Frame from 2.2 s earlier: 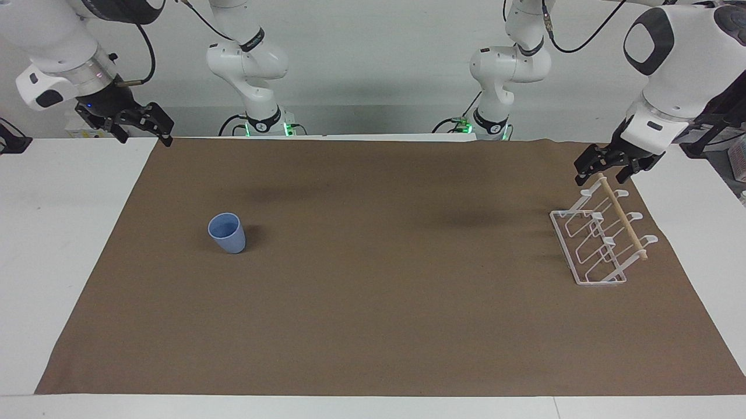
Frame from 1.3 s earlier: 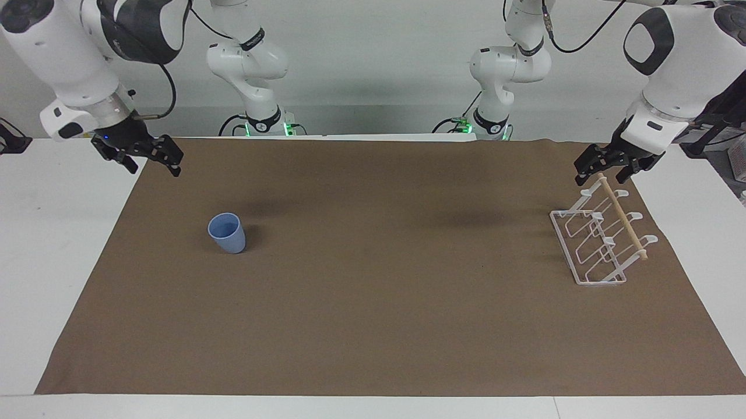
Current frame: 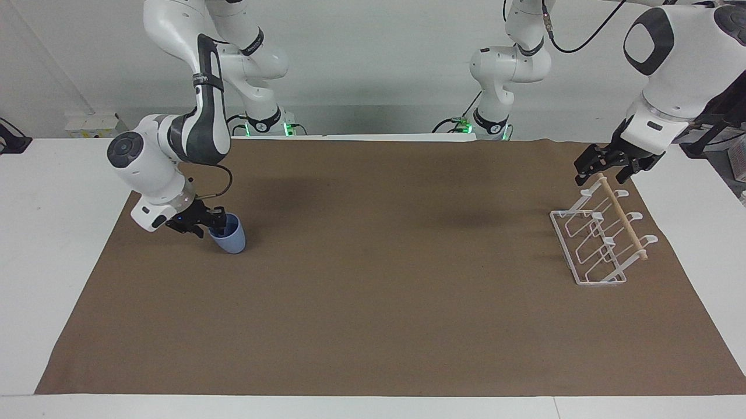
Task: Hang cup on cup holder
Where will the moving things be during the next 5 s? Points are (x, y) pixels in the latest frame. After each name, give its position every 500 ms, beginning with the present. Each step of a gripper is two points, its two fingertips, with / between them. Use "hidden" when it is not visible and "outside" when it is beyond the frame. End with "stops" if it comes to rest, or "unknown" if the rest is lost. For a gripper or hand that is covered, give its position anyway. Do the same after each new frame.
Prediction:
blue plastic cup: (227, 233) (226, 233) (240, 212) (309, 178) (392, 168) (433, 167) (431, 166) (430, 166) (429, 165) (428, 165) (435, 166)
robot's left gripper: (581, 182)/(619, 179) (581, 182)/(619, 179) (581, 182)/(619, 179) (578, 180)/(617, 177) (567, 178)/(599, 171) (506, 187)/(517, 168) (476, 186)/(471, 157) (446, 186)/(441, 157) (429, 194)/(426, 164) (426, 191)/(424, 167) (438, 195)/(435, 172)
robot's right gripper: (201, 233)/(221, 230) (211, 232)/(213, 232) (223, 216)/(225, 215) (292, 185)/(293, 184) (393, 170)/(394, 170) (419, 167)/(420, 167) (417, 165)/(417, 165) (417, 167)/(418, 167) (417, 164)/(418, 164) (416, 165)/(417, 165) (403, 167)/(416, 165)

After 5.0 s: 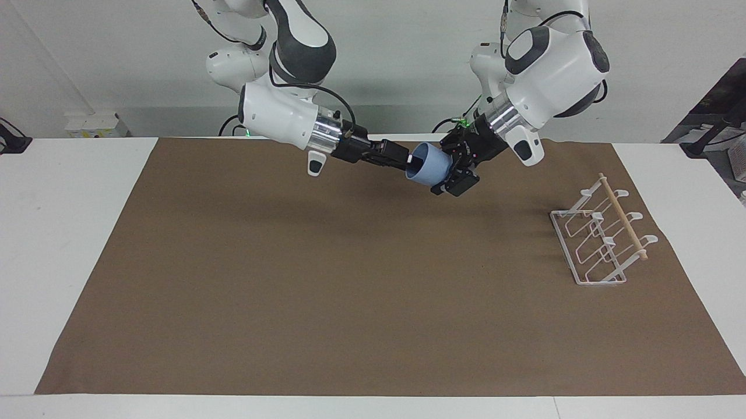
blue plastic cup: (434, 165) (506, 192) (588, 212) (637, 233) (627, 236) (619, 238) (609, 246) (594, 253) stops
robot's left gripper: (437, 195)/(434, 172) (515, 217)/(511, 194) (604, 230)/(597, 203) (660, 248)/(648, 221) (648, 249)/(638, 222) (637, 248)/(627, 222) (634, 258)/(624, 232) (649, 256)/(637, 221) (657, 226)/(660, 186) (598, 218)/(622, 189) (583, 197)/(620, 190)
robot's right gripper: (404, 167)/(417, 165) (317, 183)/(341, 179) (194, 186)/(227, 190) (147, 148)/(188, 152) (142, 146)/(182, 151) stops

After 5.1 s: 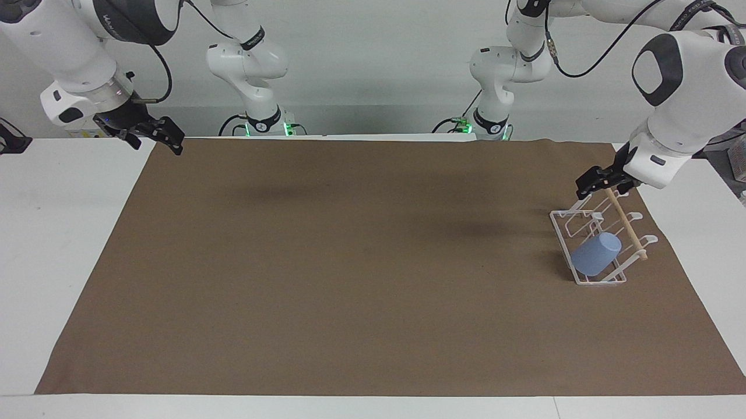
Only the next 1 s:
robot's left gripper: (582, 196)/(620, 190) (578, 179)/(618, 177) (577, 181)/(615, 177)

